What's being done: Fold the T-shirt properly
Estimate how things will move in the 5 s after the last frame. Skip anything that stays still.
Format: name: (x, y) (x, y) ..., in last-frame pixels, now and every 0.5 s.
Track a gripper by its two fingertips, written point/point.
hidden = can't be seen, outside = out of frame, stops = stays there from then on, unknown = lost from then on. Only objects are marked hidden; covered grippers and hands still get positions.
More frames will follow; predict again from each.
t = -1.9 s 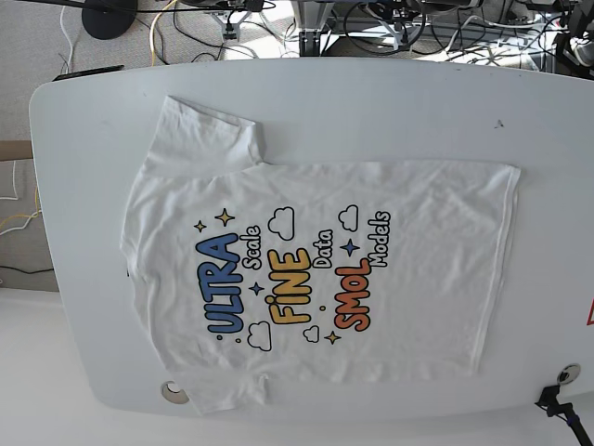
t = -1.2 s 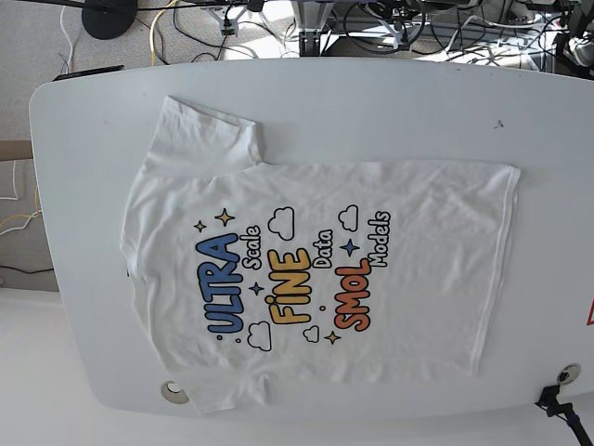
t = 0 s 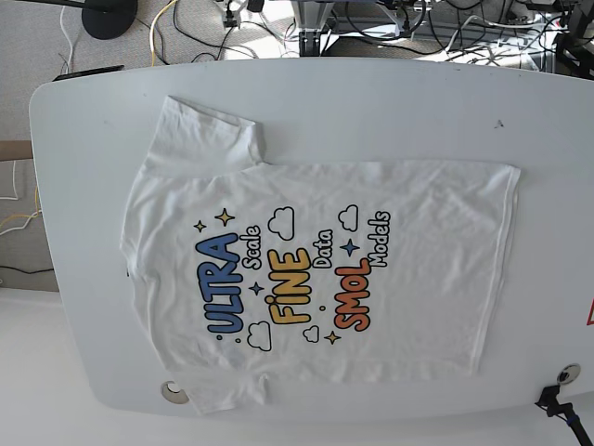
robot's left gripper: (396, 13)/(396, 13) (401, 10)/(401, 10) outside outside (463, 5)/outside (491, 54)/(464, 48) (520, 120)/(492, 118) (549, 147)/(523, 145) (552, 151)/(527, 150) (545, 145)/(521, 145) (548, 154)/(523, 153)
robot's right gripper: outside outside outside outside outside (224, 41)/(199, 43) (222, 97)/(181, 93) (174, 125)/(152, 105) (163, 129)/(152, 107) (170, 135)/(161, 111) (177, 135)/(170, 119)

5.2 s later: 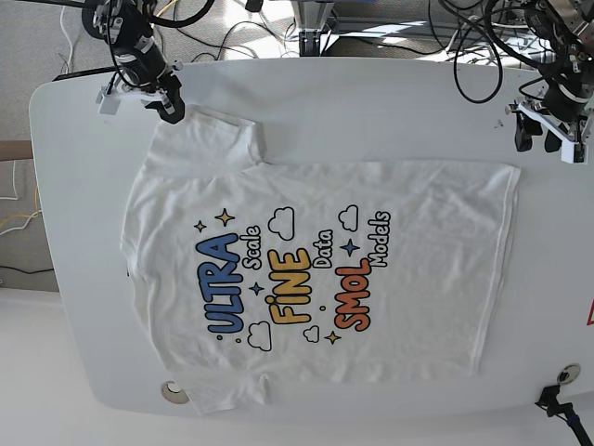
white printed T-shirt: (307, 261) (307, 261) (307, 261) (307, 260) (307, 257) (322, 212) (331, 196) (332, 214) (334, 224) (335, 237) (335, 238)
robot's left gripper: (548, 155)/(524, 153) (547, 161)/(517, 161) (519, 184)/(489, 182) (512, 188)/(484, 187) (502, 174)/(500, 174) (522, 112)/(521, 112) (521, 137)/(520, 137) (521, 152)/(519, 152) (525, 170)/(524, 170) (546, 192)/(545, 192) (542, 214)/(541, 214)
robot's right gripper: (174, 127)/(174, 126) (174, 127)/(173, 126) (173, 127)/(173, 126) (174, 127)/(173, 126) (171, 123)/(170, 122) (176, 62)/(176, 62) (164, 113)/(164, 113) (169, 182)/(169, 181) (182, 224)/(182, 223) (172, 252)/(172, 251) (181, 259)/(181, 258)

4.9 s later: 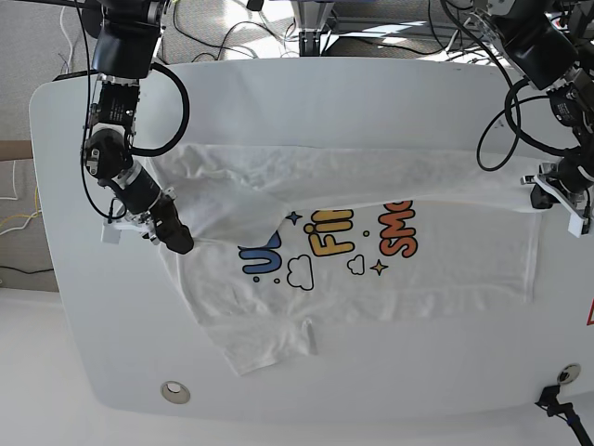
white printed T-shirt: (335, 238) (335, 240) (335, 241) (335, 241) (336, 241) (336, 230) (334, 203) (332, 175) (330, 159) stops
robot's left gripper: (540, 209)/(539, 209) (552, 234)/(534, 234) (569, 258)/(536, 246) (578, 216)/(545, 206) (578, 205)/(545, 196) (554, 189)/(525, 184) (538, 185)/(536, 185) (534, 120)/(532, 119) (541, 109)/(531, 105) outside/(557, 175) (569, 244)/(527, 234)
robot's right gripper: (182, 257)/(182, 256) (180, 269)/(180, 268) (176, 249)/(146, 235) (169, 194)/(131, 192) (169, 185)/(155, 184) (173, 181)/(170, 181) (172, 179)/(170, 178) (151, 111)/(148, 111) (152, 105)/(144, 106) (154, 166)/(113, 169) (197, 260)/(158, 265)

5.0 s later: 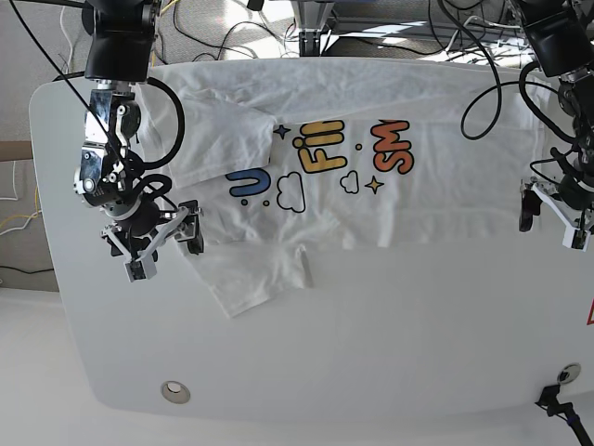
white printed T-shirt: (330, 159) (330, 159) (330, 159) (330, 159) (331, 159) (331, 158) (334, 159) (342, 159) (350, 147) (356, 136) (362, 138)
robot's left gripper: (569, 244)/(527, 234) (561, 248)/(521, 242) (561, 228)/(522, 221) (560, 226)/(521, 220) (551, 223)/(513, 220) (536, 238)/(499, 233) (518, 235)/(517, 235) (540, 242)/(539, 242) (551, 225)/(550, 225) (551, 194)/(550, 193) (564, 238)/(563, 238)
robot's right gripper: (197, 260)/(158, 265) (220, 316)/(184, 317) (228, 297)/(195, 293) (257, 295)/(237, 293) (246, 291)/(245, 291) (246, 288)/(245, 288) (249, 285)/(248, 285) (245, 283)/(244, 283) (214, 231)/(213, 232) (216, 183)/(215, 183) (209, 179)/(208, 180)

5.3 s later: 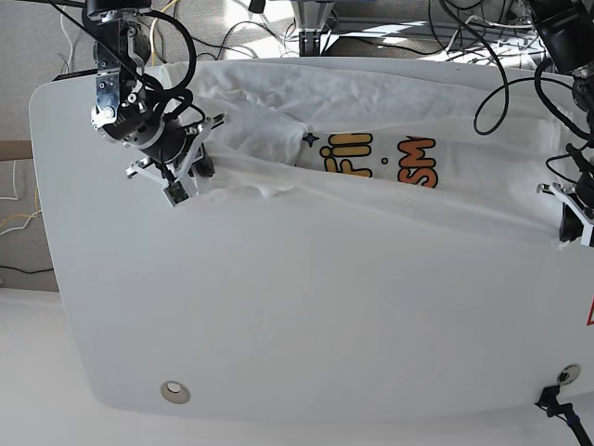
white printed T-shirt: (366, 139) (360, 133) (355, 128) (355, 128) (355, 128) (355, 128) (362, 129) (369, 127) (374, 125) (371, 132) (360, 155)
robot's left gripper: (569, 245)/(567, 245) (562, 206)/(561, 206) (563, 177)/(559, 175) (592, 222)/(564, 210) (575, 193)/(547, 179) (564, 172)/(553, 166) (570, 186)/(569, 185) (560, 157)/(559, 156) outside/(573, 194) (535, 155)/(534, 155) (508, 177)/(508, 177)
robot's right gripper: (210, 177)/(208, 177) (216, 158)/(215, 159) (220, 149)/(208, 156) (232, 170)/(197, 190) (236, 174)/(201, 193) (226, 179)/(209, 188) (221, 174)/(216, 177) (222, 174)/(216, 177) (260, 179)/(233, 193) (274, 153)/(274, 153) (245, 177)/(245, 177)

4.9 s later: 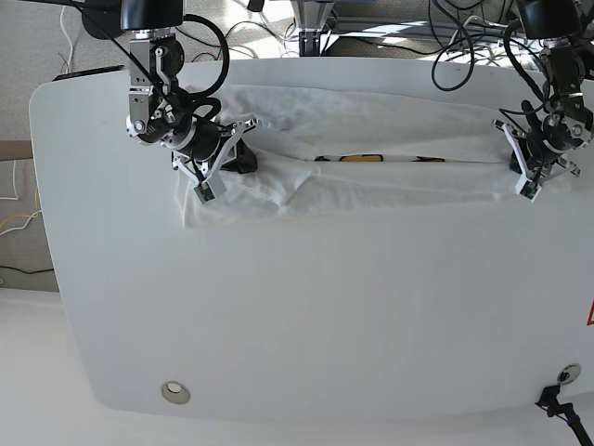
white printed T-shirt: (361, 153) (355, 160) (355, 160) (355, 160) (354, 160) (352, 161) (349, 162) (319, 162) (302, 162) stops
robot's left gripper: (513, 169)/(513, 169) (569, 203)/(569, 203) outside outside/(561, 178) (573, 165)/(539, 167) (553, 174)/(531, 172) (525, 182)/(522, 181) (412, 175)/(409, 174) (365, 185)/(362, 183) (341, 183)/(338, 181) (363, 177)/(343, 158)
robot's right gripper: (251, 171)/(250, 171) (240, 179)/(240, 179) (241, 178)/(240, 178) (244, 177)/(239, 179) (244, 177)/(239, 179) (244, 177)/(239, 179) (244, 177)/(239, 179) (248, 178)/(243, 179) stops

